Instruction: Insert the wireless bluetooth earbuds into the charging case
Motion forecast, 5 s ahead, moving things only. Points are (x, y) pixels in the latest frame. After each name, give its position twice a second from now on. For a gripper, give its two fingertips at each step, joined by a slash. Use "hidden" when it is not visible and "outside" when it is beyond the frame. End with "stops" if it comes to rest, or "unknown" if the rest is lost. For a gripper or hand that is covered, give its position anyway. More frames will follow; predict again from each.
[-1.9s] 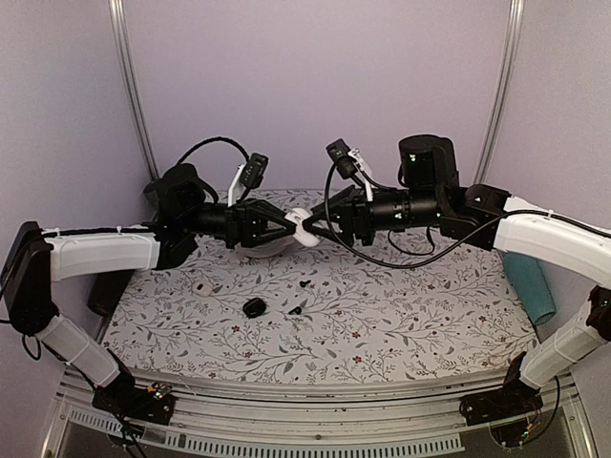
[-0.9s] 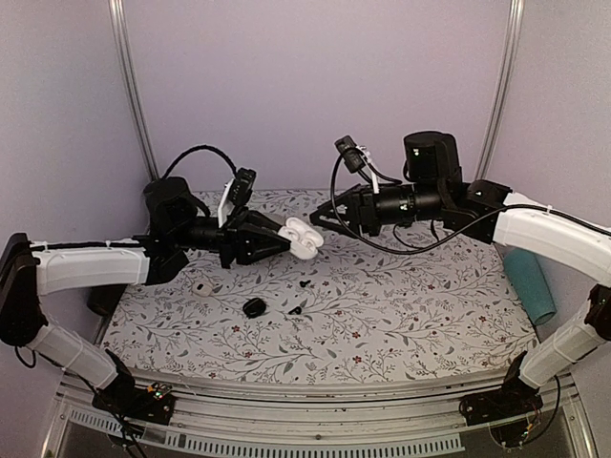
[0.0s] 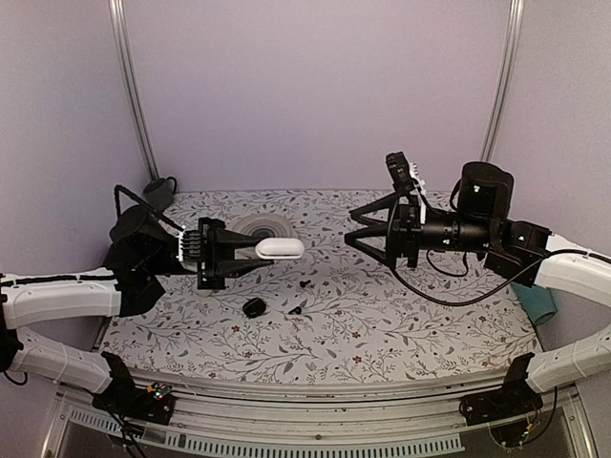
white earbud charging case: (280, 248) (279, 251) (279, 254) (280, 257) (281, 260) (281, 260) (281, 260) (280, 256) (281, 247) (284, 230) (286, 222)
robot's left gripper: (272, 245)/(272, 258) (273, 250)/(273, 264) (271, 252)/(271, 266) (273, 256)/(272, 270) (274, 259)/(273, 273) (274, 259)/(273, 273) (273, 259)/(273, 272) (272, 257)/(271, 271) (276, 247)/(274, 260) (279, 232)/(278, 240) (280, 220)/(280, 227)
robot's right gripper: (345, 240)/(350, 217) (303, 267)/(313, 230) (287, 258)/(302, 219) (293, 252)/(309, 212) (295, 249)/(312, 209) (295, 248)/(312, 208) (294, 246)/(311, 206) (293, 244)/(310, 204) (292, 224)/(311, 191) (314, 212)/(334, 193) (315, 231)/(326, 220)

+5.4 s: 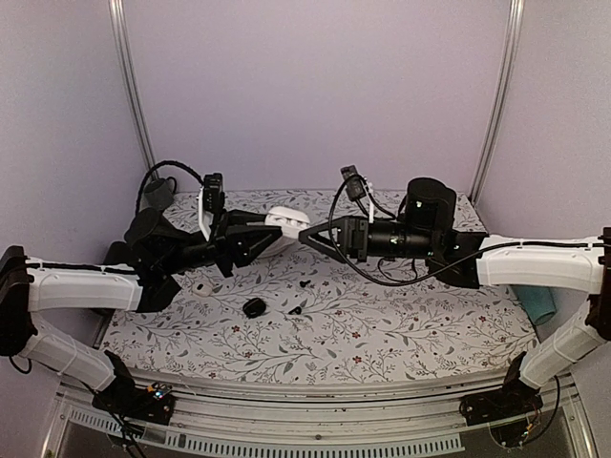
robot's left gripper: (280, 222)/(280, 229) (280, 225)/(279, 234) (277, 226)/(278, 235) (276, 223)/(279, 233) (279, 223)/(283, 232) (279, 222)/(283, 231) (279, 221)/(282, 230) (280, 222)/(284, 231) (287, 224)/(291, 233) (291, 221)/(294, 229) (291, 217)/(295, 225)
robot's right gripper: (301, 237)/(311, 234) (307, 219)/(311, 227) (300, 222)/(300, 236) (299, 218)/(295, 236) (299, 219)/(293, 236) (298, 220)/(294, 231) (297, 220)/(294, 228) (298, 218)/(293, 232) (297, 212)/(291, 230) (292, 216)/(289, 230) (291, 215)/(289, 225)

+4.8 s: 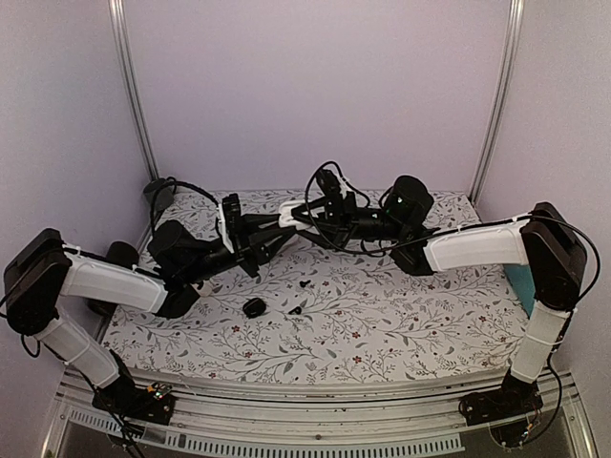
white earbud charging case: (296, 215) (297, 214) (297, 213) (295, 211) (297, 208) (302, 206) (306, 205) (307, 209) (307, 213) (311, 213) (315, 216)
robot's left gripper: (291, 219)/(295, 228) (292, 215)/(295, 224) (289, 214)/(292, 221) (285, 213)/(286, 219) (294, 210)/(294, 213) (297, 209)/(297, 211) (302, 209)/(301, 209) (305, 218)/(305, 217) (301, 215)/(301, 214) (300, 210)/(300, 211) (306, 218)/(303, 223)
robot's right gripper: (292, 217)/(289, 228) (290, 213)/(289, 223) (293, 209)/(294, 225) (312, 189)/(311, 204) (312, 186)/(307, 197) (309, 194)/(308, 200) (304, 215)/(313, 203) (310, 244)/(323, 214) (311, 246)/(324, 209) (313, 248)/(333, 204) (307, 245)/(327, 204)

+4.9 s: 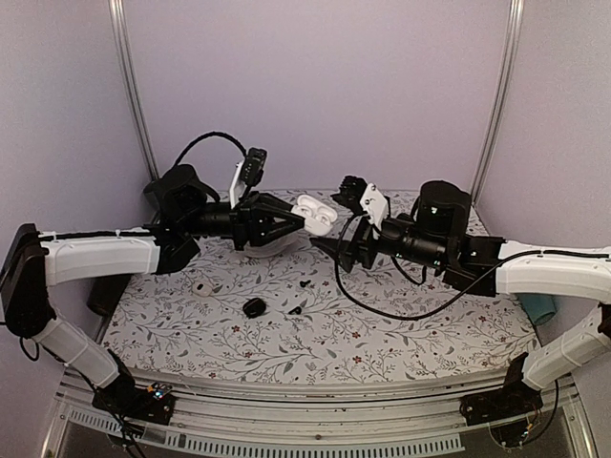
white earbud charging case: (314, 215) (317, 217) (319, 214) (322, 214) (325, 222) (327, 224) (327, 223) (326, 224) (320, 231) (307, 244) (303, 238)
robot's left gripper: (306, 217)/(303, 222) (310, 218)/(308, 223) (313, 214)/(311, 218) (316, 210)/(313, 213) (323, 226)/(320, 228) (323, 225)/(321, 226) (323, 224)/(320, 225) (322, 223)/(320, 224) (312, 232)/(309, 237) (303, 242)/(300, 252) (297, 235)/(295, 246)
robot's right gripper: (310, 241)/(331, 200) (312, 239)/(324, 210) (313, 232)/(325, 208) (314, 227)/(327, 203) (305, 241)/(317, 215) (304, 245)/(331, 196) (311, 236)/(328, 208) (313, 232)/(326, 209) (312, 243)/(338, 195) (326, 238)/(345, 190) (309, 248)/(327, 202)

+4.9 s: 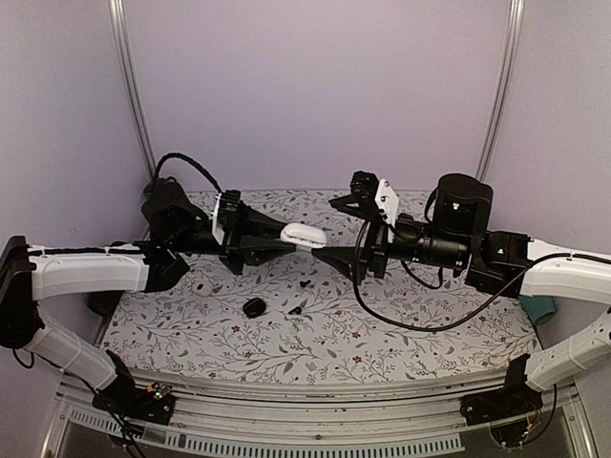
white earbud charging case: (304, 237) (300, 244) (297, 250) (296, 248) (295, 254) (294, 259) (294, 263) stops
robot's left gripper: (297, 234)/(295, 245) (293, 244)/(292, 256) (290, 247)/(290, 260) (288, 244)/(288, 257) (287, 247)/(286, 260) (287, 256)/(286, 269) (286, 258)/(285, 272) (287, 262)/(286, 276) stops
robot's right gripper: (313, 251)/(330, 205) (307, 227)/(330, 185) (315, 232)/(335, 188) (299, 266)/(318, 215) (302, 252)/(323, 202) (309, 238)/(332, 188) (317, 269)/(334, 211) (312, 270)/(329, 211) (311, 268)/(329, 209) (311, 263)/(329, 204) (310, 260)/(329, 201)

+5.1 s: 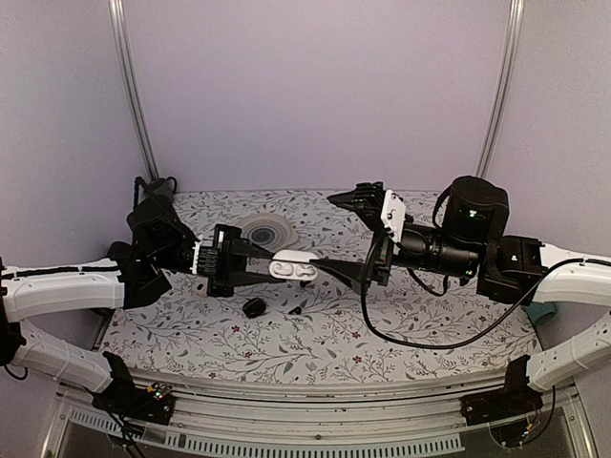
white earbud charging case: (294, 265) (295, 265) (297, 265) (298, 264) (299, 261) (301, 257) (303, 256) (307, 255) stops
robot's left gripper: (287, 263)/(285, 277) (287, 263)/(285, 277) (290, 262)/(288, 276) (290, 262)/(289, 275) (291, 259)/(290, 273) (293, 259)/(292, 272) (298, 256)/(297, 267) (302, 254)/(301, 263) (303, 252)/(302, 259) stops
robot's right gripper: (310, 260)/(328, 201) (309, 262)/(326, 203) (296, 268)/(310, 208) (286, 271)/(298, 211) (280, 265)/(297, 209) (287, 248)/(308, 200) (291, 241)/(313, 197) (296, 237)/(318, 195) (300, 235)/(320, 198) (306, 238)/(323, 204) (305, 243)/(321, 208)

